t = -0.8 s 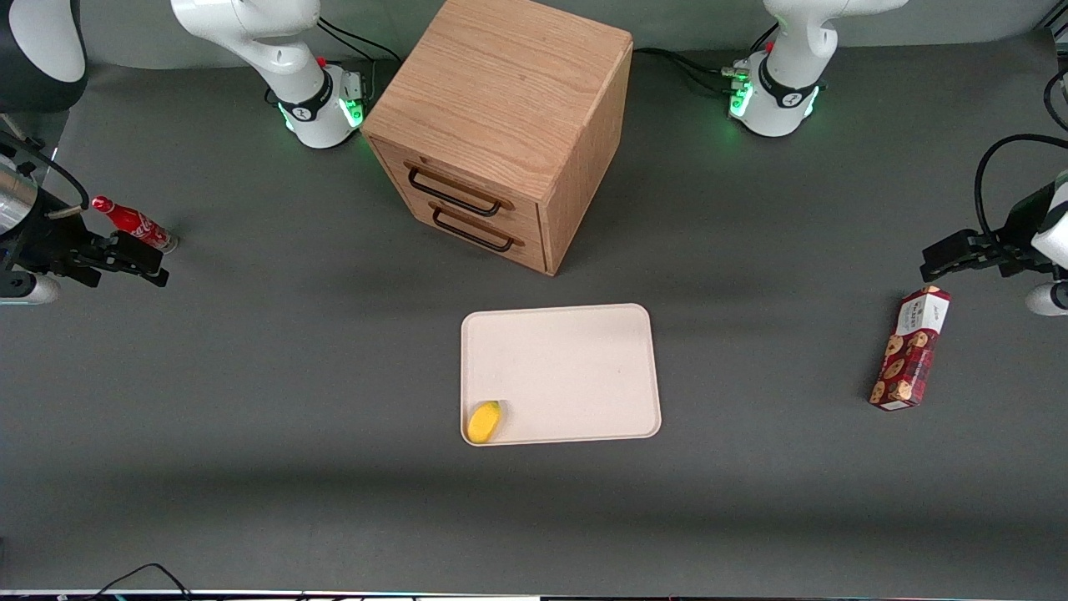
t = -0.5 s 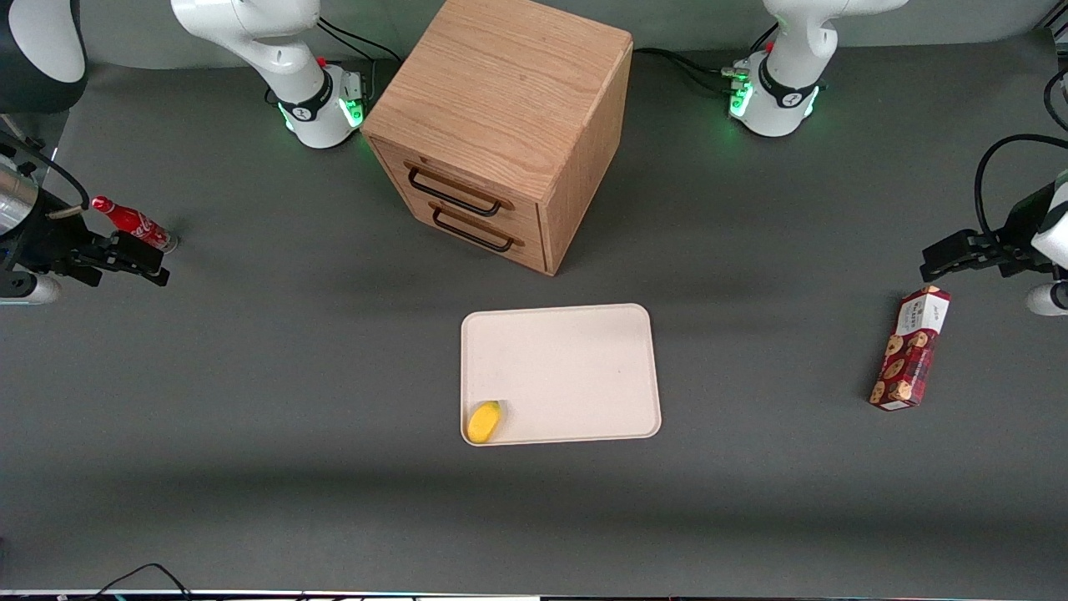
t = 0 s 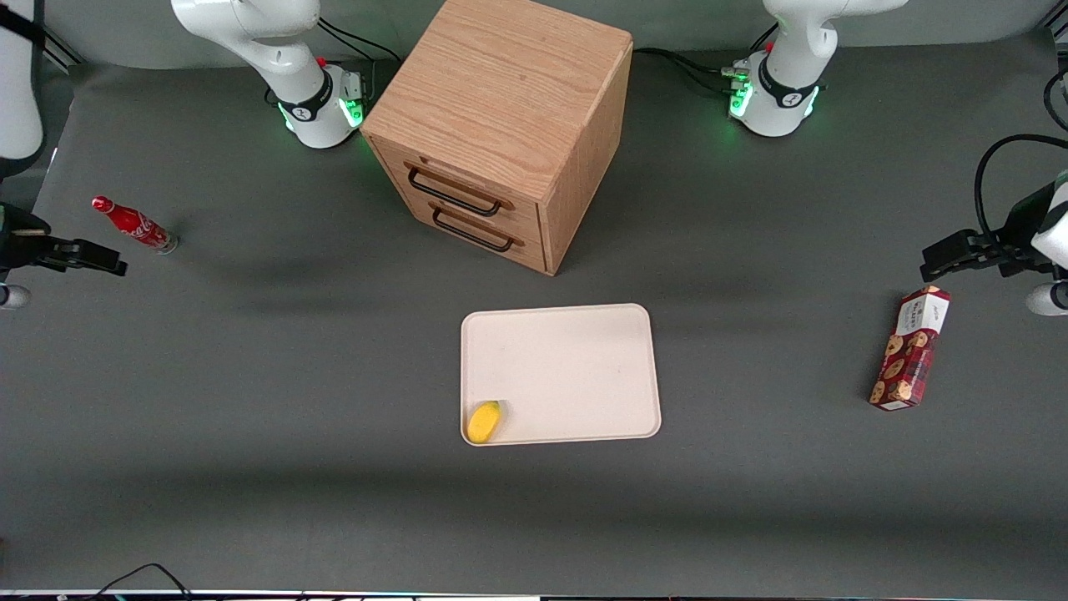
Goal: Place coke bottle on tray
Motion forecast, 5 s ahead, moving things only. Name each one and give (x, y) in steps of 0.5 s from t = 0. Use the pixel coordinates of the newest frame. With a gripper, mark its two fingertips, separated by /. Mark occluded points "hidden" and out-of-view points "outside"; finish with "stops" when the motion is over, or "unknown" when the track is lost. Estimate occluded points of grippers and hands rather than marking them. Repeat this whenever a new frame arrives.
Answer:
red coke bottle: (139, 227) (139, 227) (139, 227) (139, 227) (139, 227) (124, 231) (63, 244) (79, 256) (254, 261) (411, 288) (464, 332)
gripper: (70, 267)/(124, 271) (54, 236)/(100, 237) (84, 216)/(125, 217) (92, 211)/(132, 211) (106, 214)/(128, 214) (107, 216)/(123, 216) (15, 227)/(36, 227) (11, 234)/(38, 235) (226, 235)/(250, 239) (389, 265)/(411, 270) (446, 310)/(466, 315)

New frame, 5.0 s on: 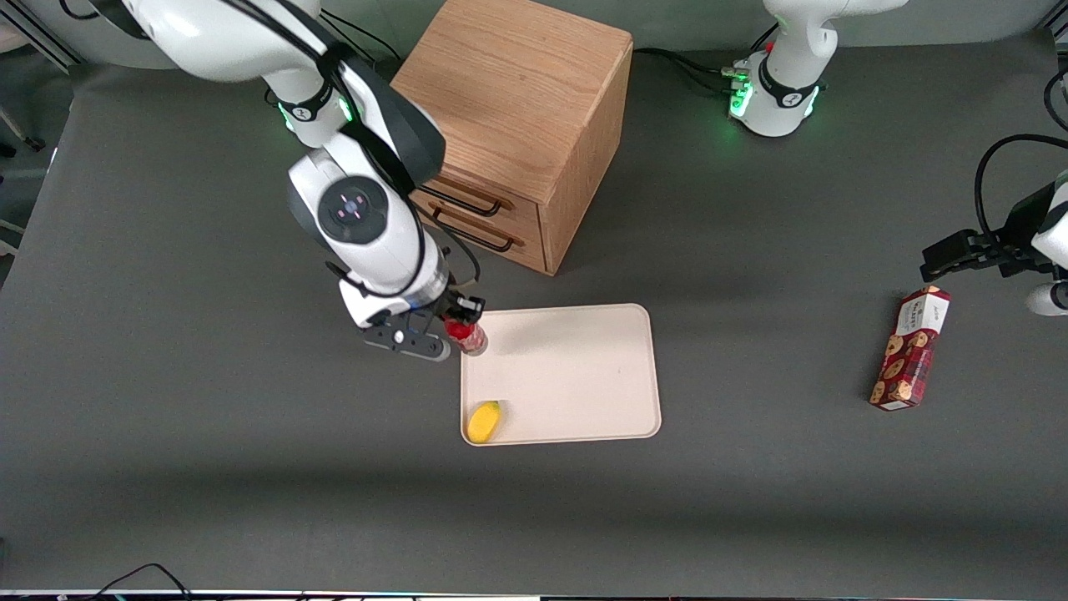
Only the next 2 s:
red coke bottle: (467, 336) (487, 348) stops
gripper: (446, 314)/(466, 319) (472, 335)/(490, 339) (465, 337)/(492, 342) (407, 329)/(461, 333) (232, 293)/(291, 294)

